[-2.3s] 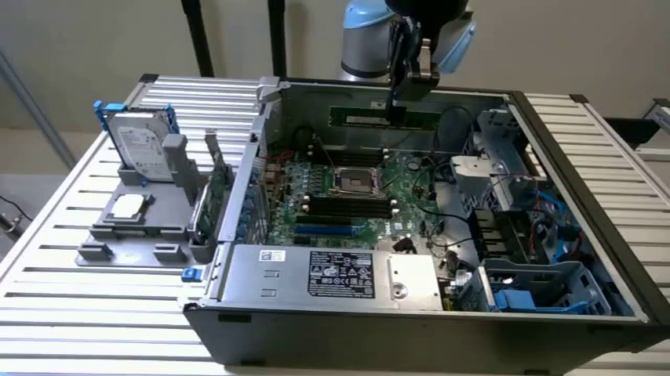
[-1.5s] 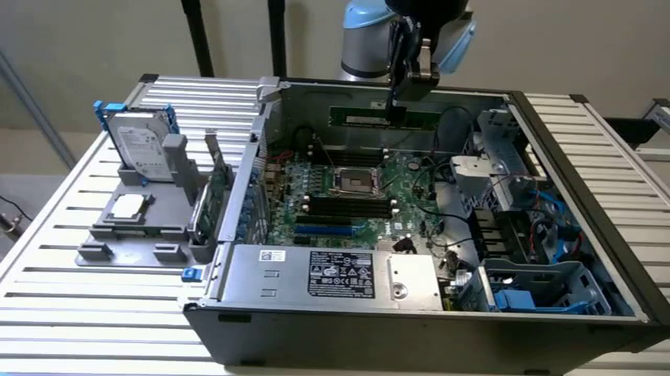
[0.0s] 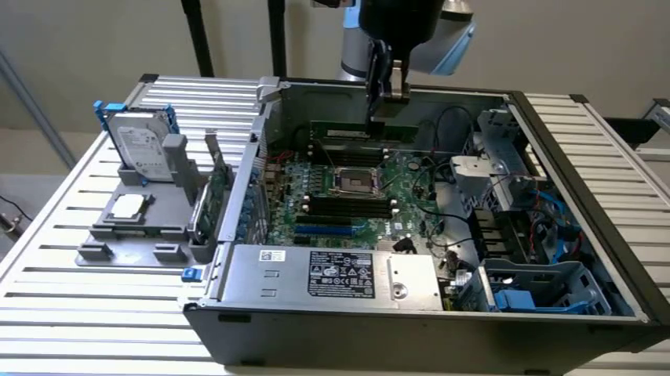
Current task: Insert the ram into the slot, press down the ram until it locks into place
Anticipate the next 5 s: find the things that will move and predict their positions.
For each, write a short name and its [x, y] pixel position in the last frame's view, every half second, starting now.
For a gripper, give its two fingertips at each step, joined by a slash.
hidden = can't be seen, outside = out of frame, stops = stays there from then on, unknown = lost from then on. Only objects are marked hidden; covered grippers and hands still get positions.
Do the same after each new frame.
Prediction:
green RAM stick: [363, 133] [363, 138] [363, 143] [363, 148] [363, 154] [362, 159] [362, 164] [361, 168] [361, 173] [360, 177] [359, 182]
gripper: [377, 119]/[377, 120] [376, 125]/[376, 126] [374, 130]/[375, 131] [374, 135]/[374, 136] [374, 140]/[374, 141] [373, 145]/[373, 146] [372, 150]/[372, 151] [370, 154]/[371, 156] [369, 159]/[370, 160] [368, 163]/[368, 165] [367, 168]/[367, 169]

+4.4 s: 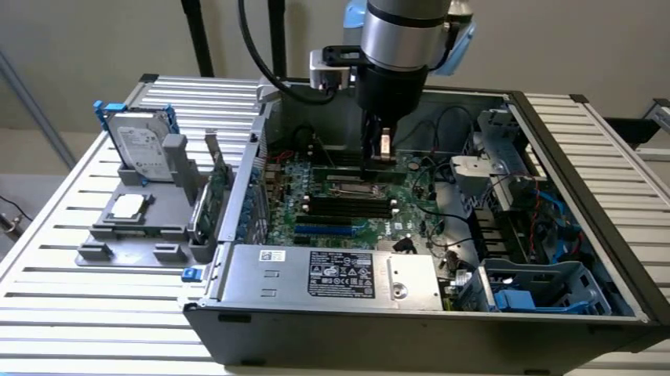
green RAM stick: [360, 176] [359, 181] [358, 185] [357, 189] [356, 191] [355, 193] [354, 195] [353, 198] stops
gripper: [369, 162]/[369, 164] [368, 167]/[368, 168] [367, 171]/[367, 172] [365, 174]/[365, 175] [362, 176]/[362, 177] [360, 177]/[360, 178] [361, 180]/[361, 181] [361, 183]/[361, 185] stops

